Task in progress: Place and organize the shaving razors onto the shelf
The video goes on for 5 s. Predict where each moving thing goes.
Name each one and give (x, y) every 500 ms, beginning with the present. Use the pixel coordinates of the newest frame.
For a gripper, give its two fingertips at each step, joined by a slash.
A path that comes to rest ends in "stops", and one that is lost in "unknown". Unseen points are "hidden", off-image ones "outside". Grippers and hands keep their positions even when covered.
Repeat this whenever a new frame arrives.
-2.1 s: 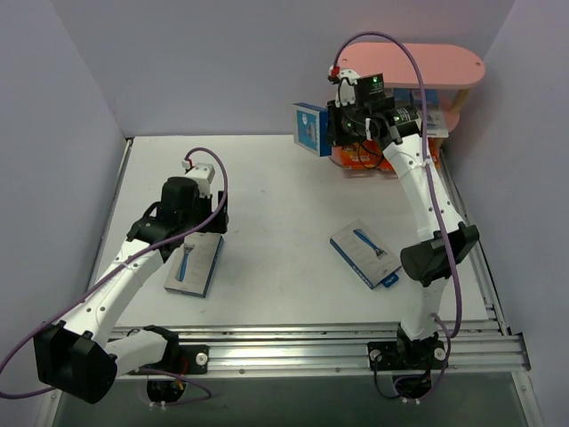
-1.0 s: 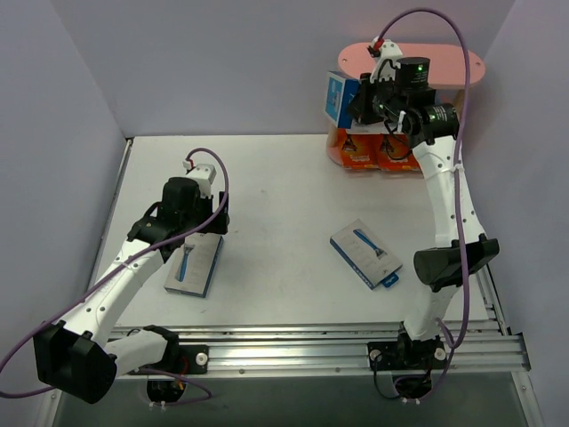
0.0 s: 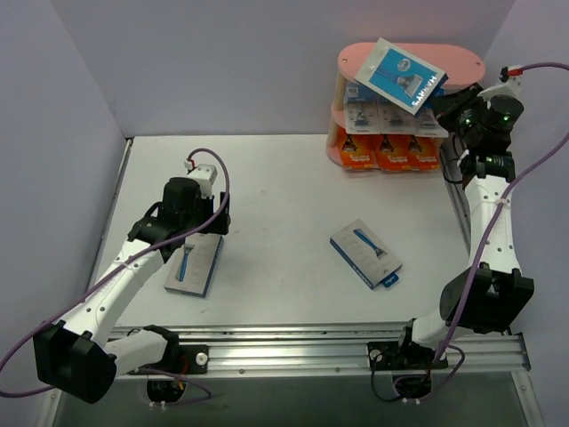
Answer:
blue Harry's razor box: (401, 77) (425, 76) (449, 76) (462, 75) (471, 71) (471, 68) (475, 66) (474, 63) stops
robot's right gripper: (430, 96)/(430, 96) (452, 89)/(452, 89) (463, 94)/(463, 94) (475, 98)/(475, 98) (483, 89)/(483, 89) (481, 89)/(481, 89) (484, 88)/(484, 88) (484, 84)/(483, 85) (483, 79)/(482, 82) (476, 73)/(473, 86) (475, 71)/(470, 96)

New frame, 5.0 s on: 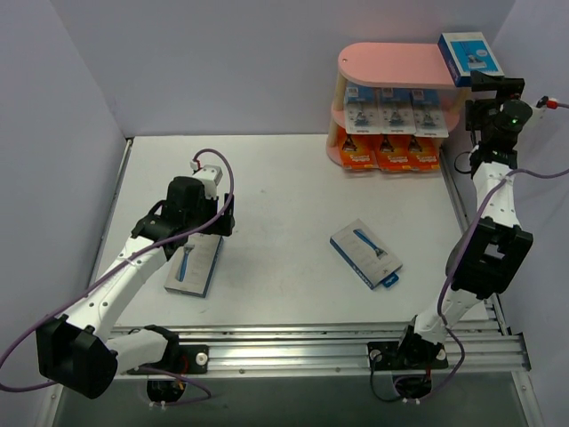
blue and grey Harry's razor box: (365, 254) (365, 254) (365, 254) (365, 254) (365, 254) (361, 252) (330, 239) (300, 225) (293, 222) stops
robot's left gripper: (205, 217)/(234, 222) (203, 217)/(233, 222) (201, 218)/(231, 223) (201, 218)/(231, 224) (204, 219)/(233, 225) (206, 218)/(235, 225) (206, 218)/(235, 224) (207, 218)/(236, 224) (204, 217)/(233, 223) (189, 211)/(221, 215) (185, 208)/(217, 212)
robot's right gripper: (475, 71)/(470, 97) (449, 111)/(452, 134) (363, 202)/(380, 215) (370, 234)/(394, 252) (376, 250)/(402, 268) (369, 252)/(391, 272) (330, 236)/(354, 249) (302, 217)/(327, 225) (315, 232)/(332, 231) (307, 240)/(317, 233) (306, 254)/(310, 250)

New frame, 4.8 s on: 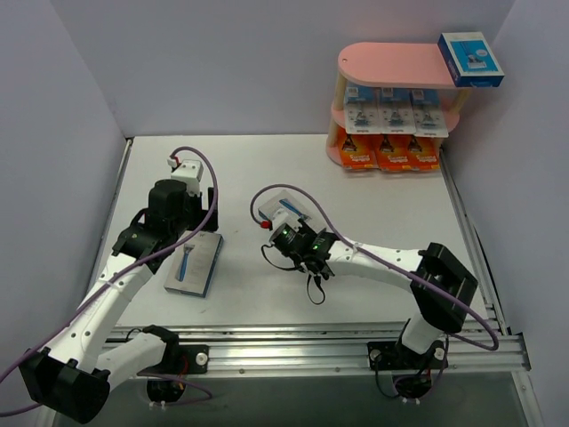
blue and grey Harry's razor box: (293, 222) (293, 222) (293, 222) (293, 222) (293, 222) (292, 220) (291, 217) (287, 211) (271, 219) (255, 228) (263, 233)
robot's right gripper: (308, 248)/(313, 242) (310, 254)/(313, 249) (310, 254)/(314, 246) (308, 253)/(312, 246) (309, 251)/(312, 245) (314, 246)/(317, 241) (314, 243)/(315, 242) (310, 233)/(310, 233) (293, 224)/(293, 224) (281, 241)/(281, 241) (293, 244)/(301, 243)

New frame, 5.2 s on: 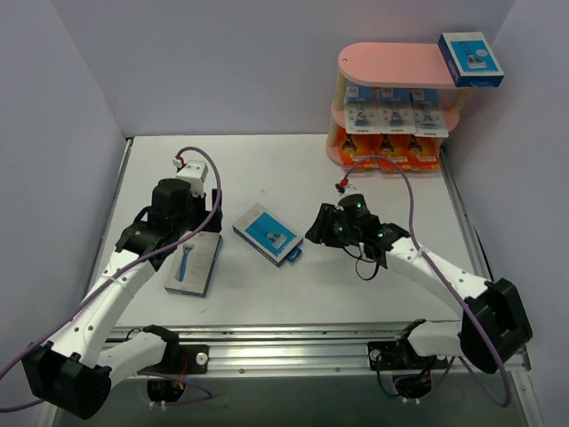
blue and grey Harry's razor box: (268, 235) (268, 235) (268, 235) (268, 235) (268, 235) (268, 235) (268, 235) (267, 234) (267, 232) (271, 218) (276, 204)
robot's left gripper: (190, 210)/(222, 214) (193, 210)/(224, 215) (198, 212)/(228, 217) (200, 212)/(230, 218) (202, 213)/(232, 219) (202, 213)/(233, 220) stops
robot's right gripper: (306, 236)/(314, 238) (306, 253)/(313, 257) (296, 258)/(300, 263) (293, 261)/(297, 265) (293, 259)/(295, 263) (294, 258)/(296, 261) (296, 255)/(297, 258) (294, 254)/(296, 256) (292, 251)/(293, 252) (291, 242)/(291, 242) (291, 223)/(291, 223)

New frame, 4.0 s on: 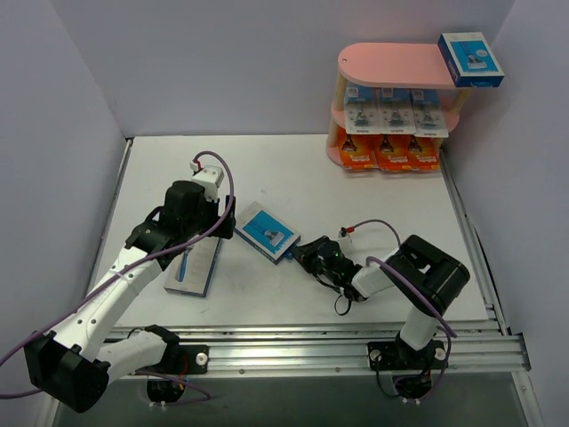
blue and grey Harry's razor box: (267, 232) (271, 217) (276, 203) (281, 188) (287, 177) (298, 147) (320, 119) (350, 99) (351, 94) (343, 90) (356, 75)
robot's right gripper: (292, 250)/(292, 251) (291, 241)/(291, 241) (291, 221)/(291, 221) (290, 180)/(290, 180) (298, 167)/(298, 167) (304, 139)/(304, 139) (327, 115)/(327, 115) (362, 87)/(362, 87) (379, 74)/(379, 74) (364, 70)/(364, 70) (371, 62)/(371, 62)

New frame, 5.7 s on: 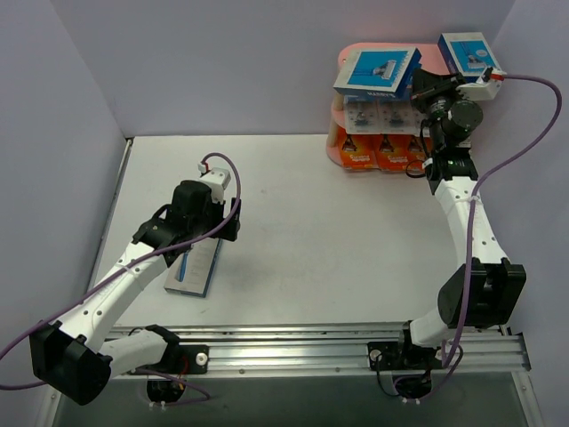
blue and grey Harry's razor box: (378, 73) (390, 76) (408, 77) (405, 77) (403, 77) (397, 74) (391, 72) (387, 70) (386, 69) (385, 64) (390, 67)
robot's right gripper: (417, 67)/(417, 67) (433, 78)/(433, 78) (445, 90)/(445, 90) (437, 91)/(437, 91) (430, 99)/(430, 99) (415, 91)/(415, 96) (403, 86)/(406, 96) (403, 83)/(406, 98) (394, 80)/(397, 94) (395, 80)/(396, 87) (406, 83)/(405, 90)

